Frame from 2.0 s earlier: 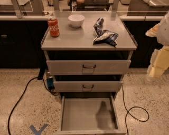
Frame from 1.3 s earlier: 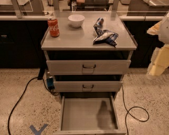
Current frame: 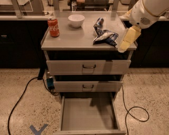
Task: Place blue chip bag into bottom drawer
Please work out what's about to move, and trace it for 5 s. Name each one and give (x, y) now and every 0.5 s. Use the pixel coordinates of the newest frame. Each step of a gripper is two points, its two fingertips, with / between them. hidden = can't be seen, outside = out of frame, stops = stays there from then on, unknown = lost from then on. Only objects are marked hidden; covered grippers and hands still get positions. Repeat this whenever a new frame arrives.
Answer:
robot gripper: (120, 51)/(120, 17) (115, 46)/(119, 15) (111, 41)/(117, 13) (111, 40)/(118, 16) (110, 40)/(118, 17) (108, 42)/(117, 19) (104, 45)/(111, 25) (103, 44)/(109, 29) (103, 42)/(106, 33) (103, 40)/(104, 36) (104, 38)/(106, 34)

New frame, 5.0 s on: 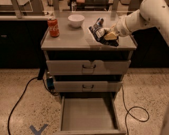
blue chip bag: (103, 36) (101, 47) (100, 56) (100, 61) (99, 73) (99, 83) (98, 86) (98, 91) (97, 101) (94, 108) (92, 110)
robot gripper: (104, 38)/(106, 34) (103, 49)/(104, 44) (101, 57)/(103, 53) (102, 62)/(103, 58) (102, 74)/(103, 71) (101, 84)/(103, 80) (101, 88)/(102, 84) (100, 94)/(101, 90) (98, 103)/(100, 100) (95, 110)/(97, 107) (94, 112)/(95, 109)

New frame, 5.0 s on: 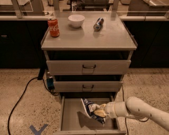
blue chip bag: (92, 110) (91, 112) (89, 113) (88, 114) (87, 112) (88, 111) (90, 108) (90, 110) (90, 110) (88, 113) (88, 115)
robot gripper: (94, 112)/(95, 109) (92, 114)/(93, 111) (90, 115)/(91, 112) (89, 115)/(90, 113) (88, 114)/(90, 112) (89, 112)/(90, 110) (91, 110)/(92, 108) (91, 111)/(92, 109) (91, 111)/(92, 109) (90, 114)/(91, 112) (89, 115)/(90, 113)

